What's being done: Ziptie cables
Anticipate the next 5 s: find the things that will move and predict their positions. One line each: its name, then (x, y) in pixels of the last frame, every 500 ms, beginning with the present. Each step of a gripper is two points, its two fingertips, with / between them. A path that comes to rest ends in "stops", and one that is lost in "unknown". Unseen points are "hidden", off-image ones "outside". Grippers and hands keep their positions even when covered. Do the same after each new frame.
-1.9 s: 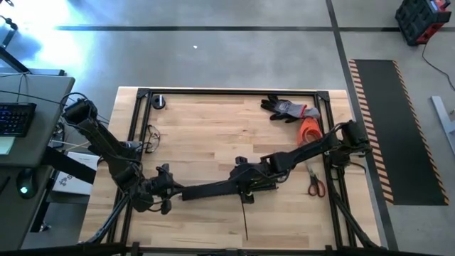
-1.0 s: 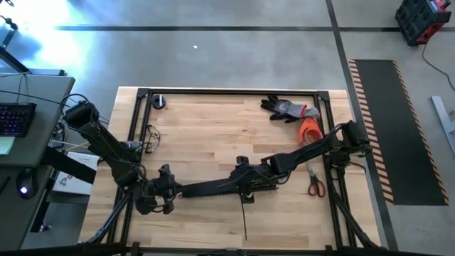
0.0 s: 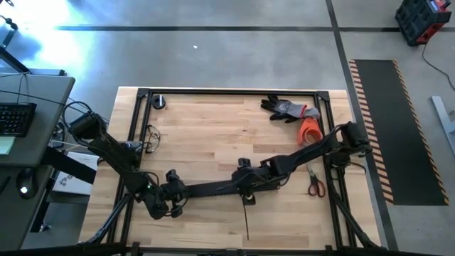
black cable duct cover: (231, 187) (233, 188) (234, 189) (233, 189) (234, 189) (234, 184) (235, 178) (234, 174) (234, 172) (233, 169) (233, 166)
robot's left gripper: (191, 193)/(191, 193) (191, 192)/(191, 192) (193, 189)/(193, 189) (198, 181)/(198, 181) (205, 181)/(205, 181) (199, 180)/(199, 180) (200, 181)/(200, 181) (211, 170)/(211, 170) (211, 159)/(213, 166) (210, 160)/(212, 167) (209, 164)/(209, 166)
robot's right gripper: (233, 190)/(232, 180) (234, 194)/(233, 184) (235, 194)/(236, 184) (234, 194)/(235, 185) (235, 194)/(235, 184) (234, 188)/(234, 186) (235, 172)/(236, 167) (239, 172)/(239, 167) (240, 164)/(240, 164) (239, 164)/(239, 164) (236, 163)/(236, 163)

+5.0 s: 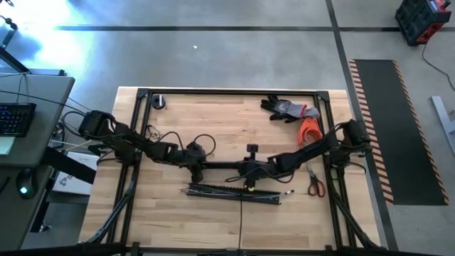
black cable duct cover: (233, 166) (234, 170) (232, 168) (231, 166) (231, 164) (230, 159) (230, 158) (229, 161) (227, 163) (226, 161) (225, 159)
robot's left gripper: (209, 164)/(209, 166) (207, 164)/(207, 165) (204, 158)/(204, 160) (204, 157)/(204, 159) (203, 157)/(203, 160) (199, 149)/(201, 157) (204, 149)/(207, 156) (205, 150)/(208, 156) (206, 153)/(208, 160) (205, 168)/(206, 175) (209, 167)/(210, 174)
robot's right gripper: (236, 163)/(236, 163) (232, 168)/(233, 160) (225, 172)/(226, 160) (227, 174)/(227, 164) (226, 169)/(225, 164) (227, 161)/(227, 161) (227, 155)/(227, 155) (228, 163)/(227, 158) (226, 172)/(222, 159) (224, 169)/(223, 157) (219, 166)/(220, 155)

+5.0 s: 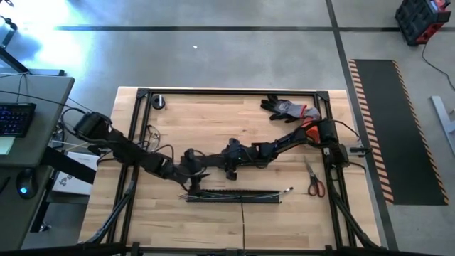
robot's right gripper: (219, 166)/(220, 155) (218, 166)/(217, 154) (219, 169)/(218, 158) (216, 160)/(216, 149) (218, 166)/(218, 152) (216, 164)/(216, 150) (219, 162)/(219, 149) (220, 160)/(220, 151) (219, 159)/(219, 150) (222, 152)/(222, 148) (224, 153)/(224, 147)

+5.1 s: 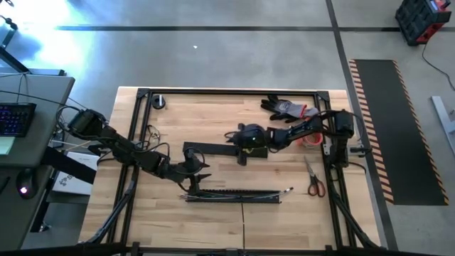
black cable duct cover: (225, 150) (225, 150) (224, 149) (230, 153) (232, 164) (232, 174) (232, 184) (232, 194) stops
robot's left gripper: (210, 167)/(211, 174) (212, 167)/(213, 174) (212, 160)/(214, 168) (192, 148)/(194, 156) (189, 155)/(191, 161) (189, 170)/(189, 170) (192, 188)/(192, 188) (191, 193)/(191, 193) (189, 195)/(189, 195) stops
robot's right gripper: (225, 152)/(225, 145) (225, 156)/(227, 142) (227, 157)/(228, 149) (228, 157)/(229, 149) (232, 168)/(232, 158) (230, 191)/(230, 181) (229, 197)/(229, 187) stops

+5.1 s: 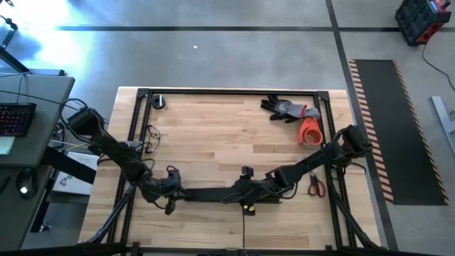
robot's left gripper: (192, 197)/(192, 197) (192, 197)/(192, 197) (200, 192)/(200, 192) (218, 200)/(218, 200) stops
robot's right gripper: (232, 198)/(232, 188) (234, 201)/(234, 191) (234, 202)/(235, 192) (235, 202)/(235, 192) (235, 204)/(236, 194) (236, 210)/(236, 190) (251, 198)/(255, 188) (252, 199)/(253, 197) (249, 204)/(249, 203) (237, 213)/(236, 198) (239, 214)/(239, 196)

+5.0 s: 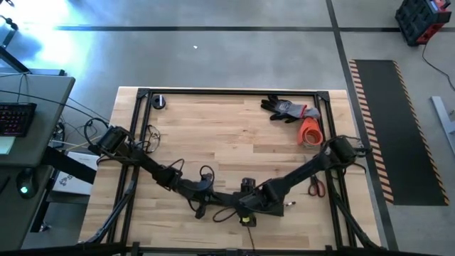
black cable duct cover: (236, 201) (236, 200) (235, 201) (235, 201) (235, 202) (235, 203) (235, 203) (235, 202) (235, 202) (233, 199) (230, 194)
black slotted cable duct: (236, 203) (236, 201) (235, 202) (235, 203) (235, 203) (235, 204) (235, 204) (235, 204) (235, 203) (233, 200) (230, 196)
black zip tie: (249, 228) (261, 220) (261, 222) (261, 222) (261, 222) (261, 222) (264, 222) (267, 222) (268, 220) (266, 217) (262, 214)
robot's left gripper: (221, 202)/(221, 202) (220, 203)/(220, 203) (220, 203)/(220, 203) (220, 202)/(220, 202) (220, 202)/(220, 202) (233, 205)/(233, 205) (237, 206)/(237, 207) (237, 206)/(237, 206) (238, 206)/(238, 206) (221, 190)/(221, 190) (198, 196)/(198, 196)
robot's right gripper: (239, 214)/(239, 196) (241, 208)/(243, 193) (241, 210)/(242, 198) (239, 207)/(241, 190) (243, 204)/(243, 203) (244, 202)/(244, 202) (252, 203)/(252, 203) (267, 206)/(267, 206) (272, 203)/(272, 203) (274, 198)/(274, 198) (272, 195)/(272, 195)

